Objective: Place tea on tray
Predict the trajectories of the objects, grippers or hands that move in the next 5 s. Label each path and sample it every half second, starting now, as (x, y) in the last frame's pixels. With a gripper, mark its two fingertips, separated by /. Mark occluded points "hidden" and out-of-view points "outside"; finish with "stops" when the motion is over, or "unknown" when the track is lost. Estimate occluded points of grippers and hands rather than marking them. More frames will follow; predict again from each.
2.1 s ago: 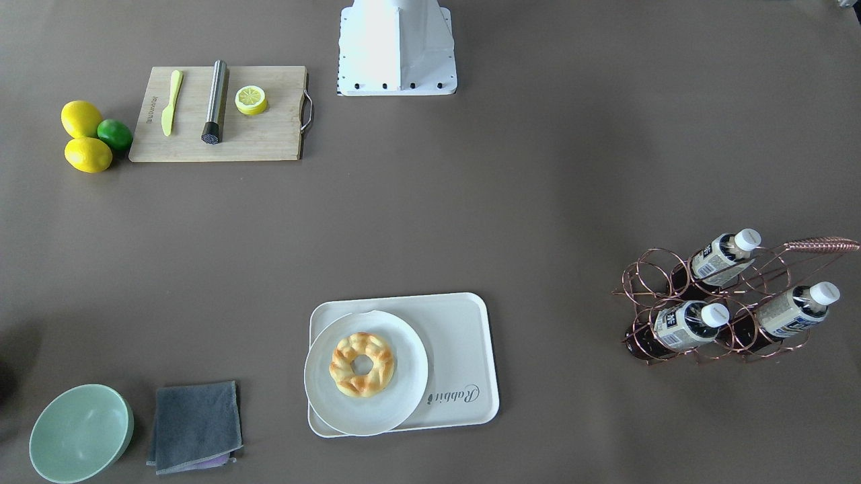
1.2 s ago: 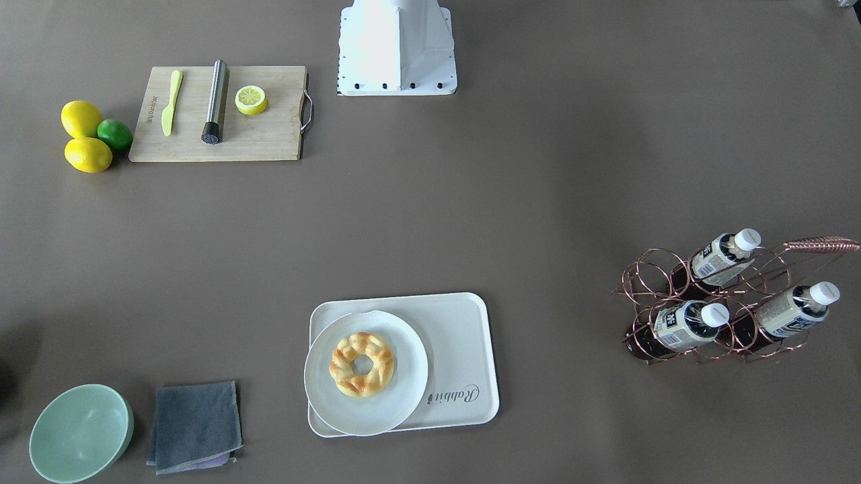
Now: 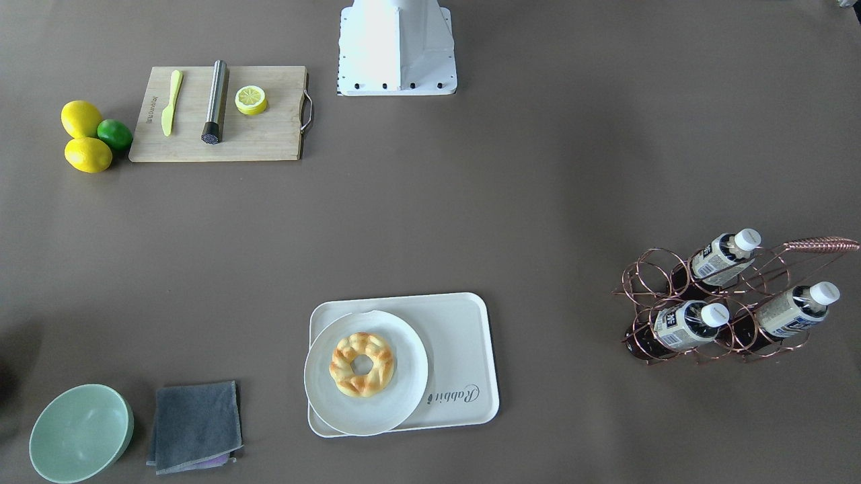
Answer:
tea bottle with white cap: (713, 265) (713, 265) (713, 265) (713, 265) (713, 265) (713, 265) (713, 265) (713, 265) (718, 263) (754, 249) (768, 208)
robot's left gripper: outside outside outside outside outside/(841, 147) (797, 208)/(738, 201) (772, 232)/(714, 227) (762, 242)/(714, 237) (761, 242)/(737, 239) (802, 227)/(780, 224) outside/(849, 158)

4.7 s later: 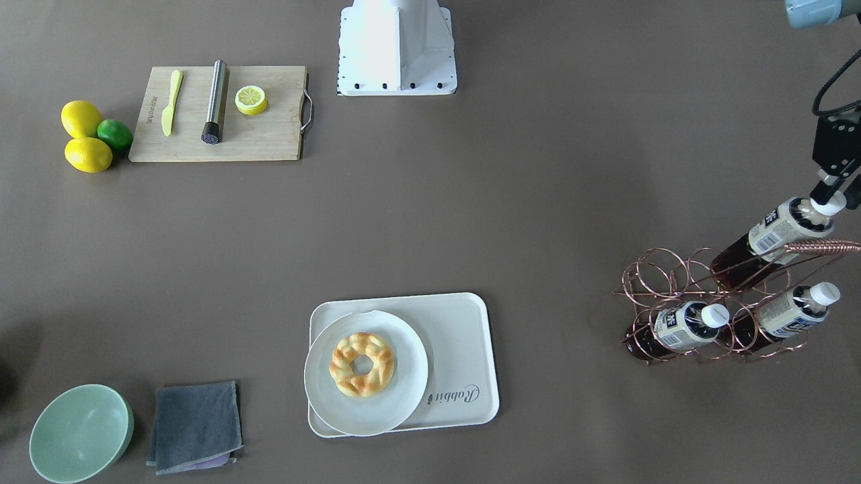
tea bottle with white cap: (772, 242) (766, 188) (637, 175) (499, 165) (417, 167) (396, 167) (393, 165) stops
robot's left gripper: (839, 208)/(815, 205) (853, 141)/(826, 137) (707, 121)/(682, 116) (525, 125)/(501, 121) (418, 138)/(398, 134) (400, 139)/(381, 135) (397, 139)/(379, 135) (409, 137)/(368, 129) (417, 123)/(364, 112) (479, 142)/(423, 131) (607, 180)/(548, 169)
robot's right gripper: outside outside outside outside outside outside outside outside outside (158, 155)/(95, 160) (321, 121)/(262, 124)

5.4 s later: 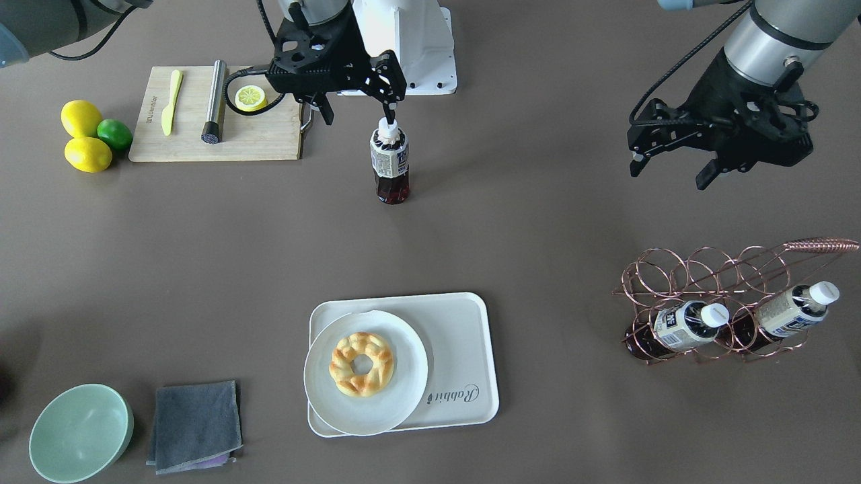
tea bottle with white cap: (390, 163) (390, 163) (390, 163) (393, 164) (416, 195) (439, 225) (454, 258) (456, 297) (459, 335) stops
robot's left gripper: (695, 185)/(634, 172) (714, 181)/(651, 168) (714, 179)/(651, 166) (714, 178)/(652, 165) (720, 175)/(657, 162) (804, 157)/(738, 149) outside outside outside stops
robot's right gripper: (387, 121)/(329, 122) (413, 133)/(361, 132) (404, 134)/(359, 132) (398, 135)/(378, 134) (401, 139)/(382, 139) (423, 173)/(401, 173) (486, 246)/(463, 247) (485, 308)/(462, 309) (488, 321)/(464, 322) (497, 320)/(453, 323) (454, 311)/(380, 320)

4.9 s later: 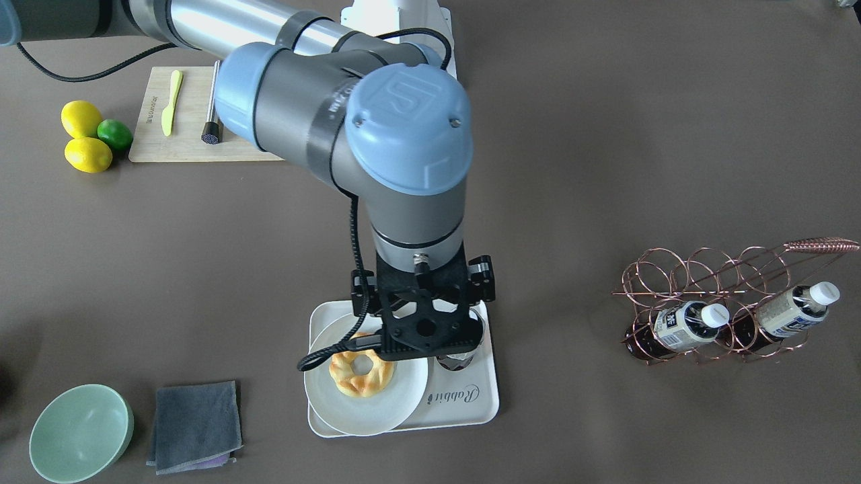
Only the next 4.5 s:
robot's right gripper: (469, 313)/(396, 322) (219, 278)/(140, 294) outside outside outside stops

